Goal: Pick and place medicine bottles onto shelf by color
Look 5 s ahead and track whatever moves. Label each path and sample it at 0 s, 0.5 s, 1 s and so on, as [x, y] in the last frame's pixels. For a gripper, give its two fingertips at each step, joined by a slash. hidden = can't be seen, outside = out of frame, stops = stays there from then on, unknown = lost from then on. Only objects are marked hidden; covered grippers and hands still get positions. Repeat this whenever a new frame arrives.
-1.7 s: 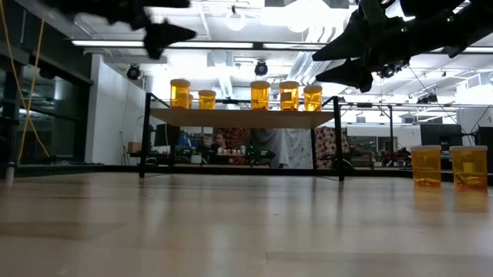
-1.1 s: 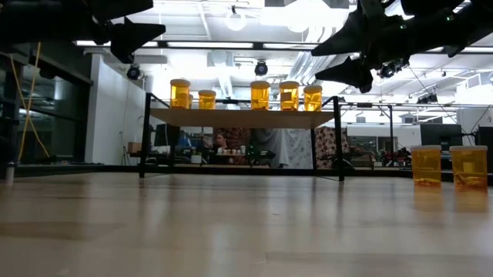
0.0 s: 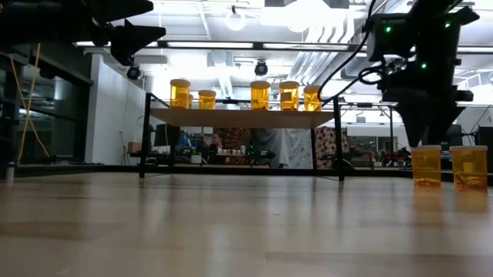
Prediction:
amber pill bottle with white cap: [426, 165] [428, 165] [428, 165] [423, 158] [378, 90] [313, 60] [302, 78] [306, 101] stops
robot's right gripper: [413, 147]/[433, 144] [417, 156]/[435, 153] [418, 165]/[433, 162] [424, 163]/[434, 161] [378, 94]/[387, 98] [306, 50]/[314, 55] [297, 95]/[306, 97] [301, 103]/[311, 104] [300, 102]/[310, 104] [294, 95]/[309, 98] [302, 69]/[315, 75]

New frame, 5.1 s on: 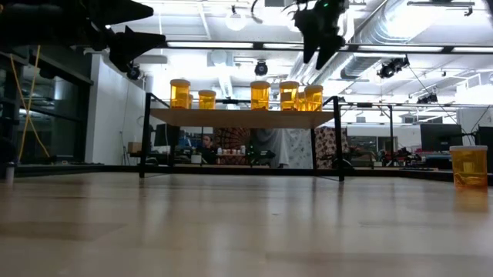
robot's left gripper: [164, 37]/[153, 13] [165, 38]/[153, 14] [165, 38]/[154, 15] [165, 40]/[156, 18] [165, 41]/[156, 19] [165, 40]/[156, 19] [165, 40]/[156, 18] [165, 40]/[156, 18] [166, 43]/[157, 20] [124, 64]/[95, 33] outside
robot's right gripper: [305, 65]/[317, 71] [315, 47]/[322, 65] [326, 44]/[324, 68] [330, 38]/[325, 62] [330, 38]/[325, 62] [328, 48]/[326, 71] [330, 32]/[325, 53] [334, 23]/[326, 45] stops

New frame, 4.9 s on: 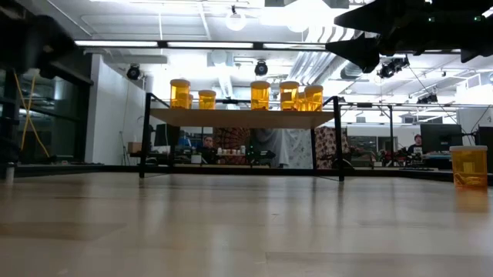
amber pill bottle with white cap: hidden hidden hidden hidden hidden hidden hidden [2, 102] [152, 44] [218, 51] [210, 92]
robot's left gripper: [22, 72]/outside outside outside outside outside outside outside outside [171, 35]/[156, 33] [217, 53]/[221, 48] [210, 91]/[215, 89]

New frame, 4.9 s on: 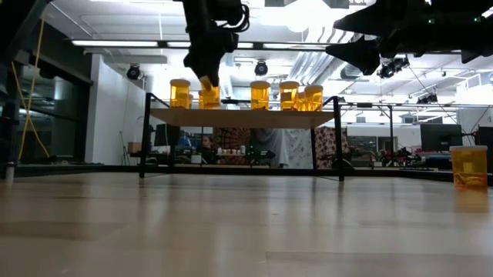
robot's left gripper: [208, 90]/[214, 87] [210, 91]/[215, 89] [209, 92]/[215, 89] [224, 45]/[232, 38] [222, 6]/outside [164, 11]/outside [163, 33]/[154, 10] stops
robot's right gripper: [334, 25]/[326, 50] [334, 26]/[326, 51] [334, 26]/[326, 51] [334, 26]/[326, 51] [334, 26]/[326, 51] [334, 26]/[326, 51] [329, 55]/[340, 78] [430, 126]/[455, 120] [441, 147]/[465, 141] [448, 160]/[473, 149] [459, 167]/[481, 154]

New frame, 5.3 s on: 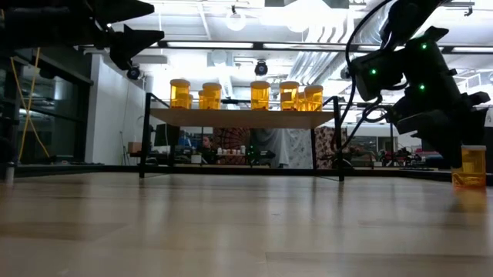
amber pill bottle with white cap: [468, 167] [409, 120] [351, 72] [303, 41] [299, 74] [297, 93] stops
robot's right gripper: [461, 166]/[480, 155] [447, 153]/[460, 147] [377, 79]/[385, 89] [290, 36]/[299, 43] [290, 86]/[300, 87] [288, 89]/[299, 90] [289, 89]/[299, 90] [288, 88]/[299, 90] [283, 86]/[293, 88] [286, 30]/[293, 37] [323, 33]/[327, 44]

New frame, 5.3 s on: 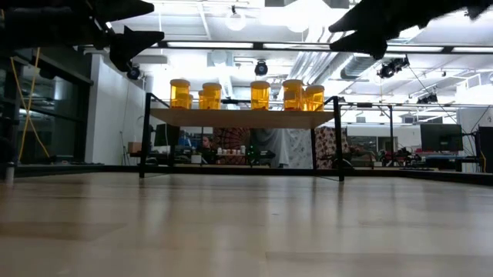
robot's left gripper: [163, 34]/[153, 9] [162, 48]/[152, 23] [161, 44]/[153, 20] [161, 44]/[153, 21] [161, 44]/[153, 22] [158, 28]/outside [91, 34]/outside outside outside outside outside
robot's right gripper: [329, 31]/[330, 48] [334, 45]/[333, 61] [334, 26]/[331, 48] [329, 28]/[326, 47] stops

